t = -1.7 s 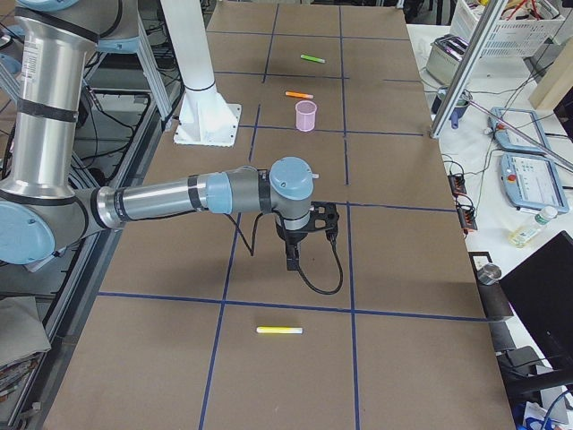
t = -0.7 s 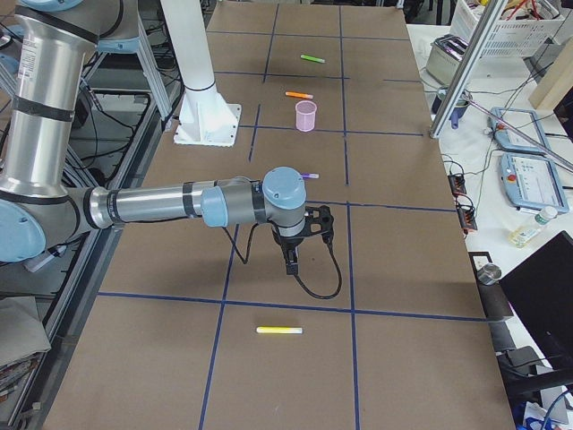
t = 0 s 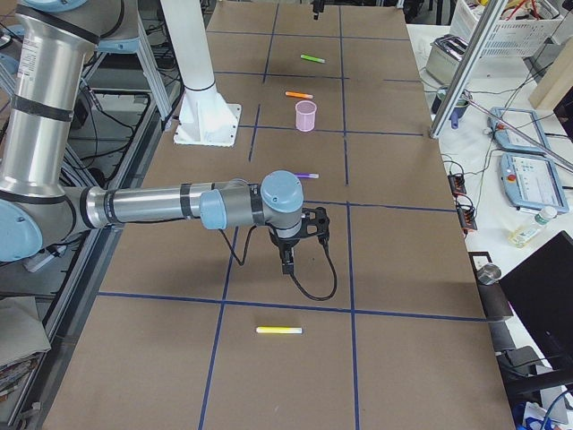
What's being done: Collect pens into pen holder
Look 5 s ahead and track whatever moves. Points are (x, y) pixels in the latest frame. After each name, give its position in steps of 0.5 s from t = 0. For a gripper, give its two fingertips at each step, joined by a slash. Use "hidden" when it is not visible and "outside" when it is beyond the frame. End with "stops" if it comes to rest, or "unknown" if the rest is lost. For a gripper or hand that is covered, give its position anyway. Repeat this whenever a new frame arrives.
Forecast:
green highlighter pen: (312, 59) (312, 59) (312, 59) (312, 59) (314, 59) (317, 59) (319, 58) (318, 63) (316, 68) (315, 75) (314, 84)
robot's left gripper: (319, 12)/(314, 19) (315, 41)/(308, 47) (316, 53)/(310, 61) (315, 57)/(310, 63) (314, 58)/(310, 64) (313, 61)/(311, 63) (317, 62)/(315, 63) (322, 58)/(320, 59) (319, 65)/(316, 66) (314, 77)/(312, 79) (315, 84)/(313, 86)

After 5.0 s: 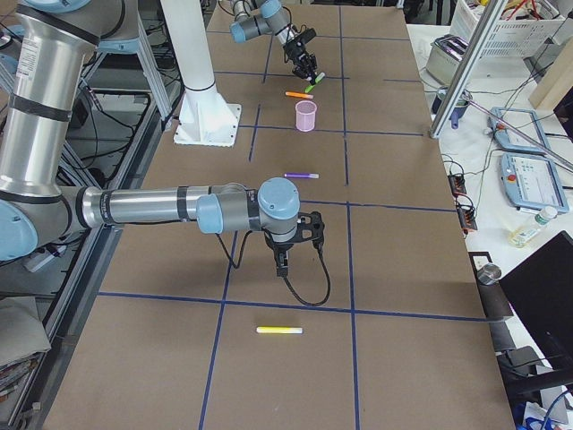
green highlighter pen: (314, 82) (310, 96) (307, 110) (305, 116) stops
yellow highlighter pen: (279, 330) (279, 330) (279, 330) (279, 330) (279, 330) (279, 330) (279, 330) (279, 330) (279, 330) (280, 328) (284, 316)
robot's left gripper: (315, 83)/(313, 86) (315, 96)/(312, 99) (312, 95)/(302, 105) (319, 90)/(309, 101) (319, 81)/(310, 90) (317, 76)/(309, 85) stops
robot's right gripper: (280, 239)/(282, 269) (280, 240)/(282, 270) (280, 243)/(281, 272) (283, 269)/(284, 299) (294, 296)/(295, 327) (292, 303)/(292, 332) (285, 312)/(285, 338) (282, 318)/(282, 339) (280, 319)/(280, 340) (279, 321)/(278, 340) (279, 325)/(279, 333)

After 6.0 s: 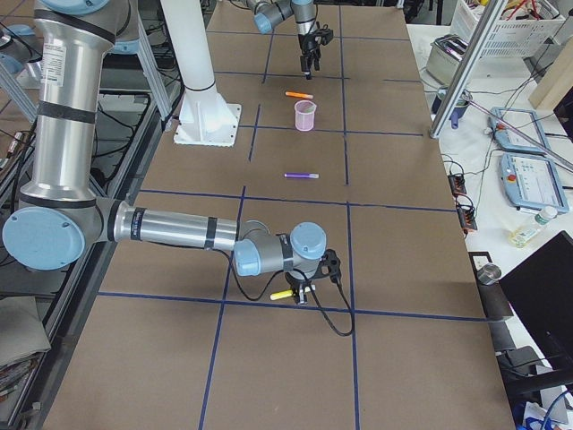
yellow highlighter pen: (293, 292) (299, 231) (305, 170) (311, 109) (309, 100) (307, 96) (307, 104) (307, 113) hidden hidden hidden
robot's left gripper: (315, 73)/(308, 81) (315, 72)/(308, 81) (315, 72)/(308, 80) (317, 70)/(310, 79) (320, 67)/(313, 76) (320, 67)/(314, 76) (320, 68)/(314, 77) (316, 74)/(310, 83) (306, 85)/(300, 95) (301, 89)/(295, 99) (300, 93)/(295, 101)
robot's right gripper: (294, 288)/(295, 294) (311, 221)/(312, 226) (322, 155)/(323, 160) (314, 108)/(315, 112) (303, 90)/(303, 93) (307, 92)/(307, 95) (307, 89)/(309, 98) (306, 82)/(309, 100) (312, 106)/(314, 126) (317, 126)/(319, 147) (318, 128)/(319, 150)

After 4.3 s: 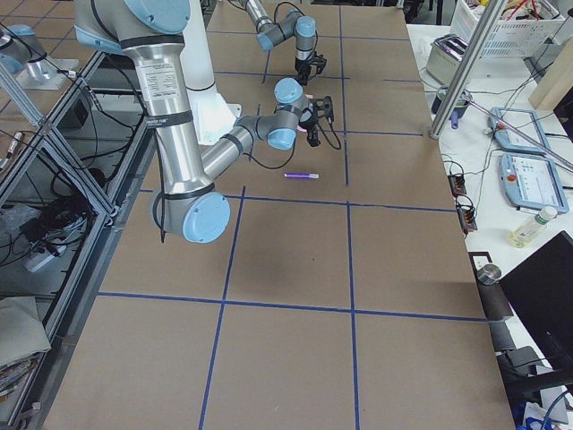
orange highlighter pen: (299, 95) hidden hidden hidden hidden (321, 84) (318, 86) (314, 89) (312, 91) hidden hidden
robot's left gripper: (303, 87)/(297, 97) (300, 91)/(294, 101) (299, 95)/(295, 100) (298, 97)/(297, 99) (307, 93)/(305, 95) (318, 88)/(316, 90) (310, 93)/(309, 94) (308, 97)/(307, 98) (310, 96)/(308, 97) (311, 95)/(308, 97) (316, 88)/(312, 90)
robot's right gripper: (315, 121)/(317, 141) (318, 128)/(319, 150) (318, 128)/(319, 150) (318, 129)/(319, 151) (318, 129)/(319, 151) (319, 130)/(320, 152) (320, 132)/(321, 153) (321, 134)/(321, 156) (321, 134)/(321, 156) (321, 135)/(321, 156) (317, 147)/(316, 168)

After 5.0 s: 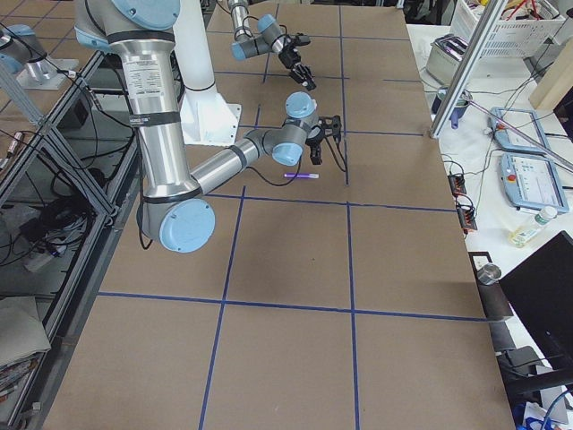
purple highlighter pen: (302, 176) (302, 176) (302, 176) (302, 176) (302, 176) (302, 176) (302, 172) (306, 150) (308, 116) (307, 100) (309, 99)
robot's right gripper: (317, 146)/(317, 167) (314, 154)/(311, 173) (305, 162)/(304, 178) (299, 163)/(301, 177) (300, 169)/(302, 181) (300, 173)/(301, 182) (302, 175)/(302, 177) (307, 150)/(307, 153) (309, 111)/(308, 114) (308, 95)/(308, 99) (311, 96)/(311, 99)

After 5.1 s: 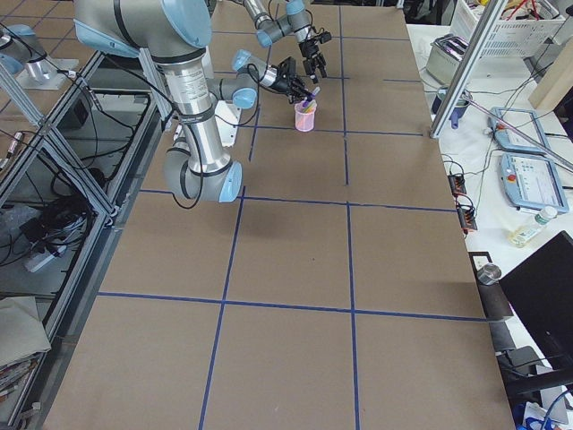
purple highlighter pen: (310, 99) (308, 104) (306, 109) (305, 113) hidden hidden hidden (305, 113) stops
robot's left gripper: (323, 80)/(315, 85) (323, 80)/(315, 85) (323, 80)/(315, 87) (327, 67)/(318, 76) (334, 42)/(325, 52) (334, 11)/(327, 19) outside/(324, 6) outside/(323, 2) outside/(317, 3) outside/(312, 3) outside/(312, 3)
robot's right gripper: (311, 97)/(311, 100) (311, 97)/(311, 103) (308, 89)/(308, 106) (316, 113)/(318, 131) (325, 149)/(329, 169) (325, 207)/(334, 229) (322, 247)/(331, 273) (310, 271)/(314, 302) (299, 278)/(301, 310) (296, 279)/(297, 310) (292, 270)/(292, 301)

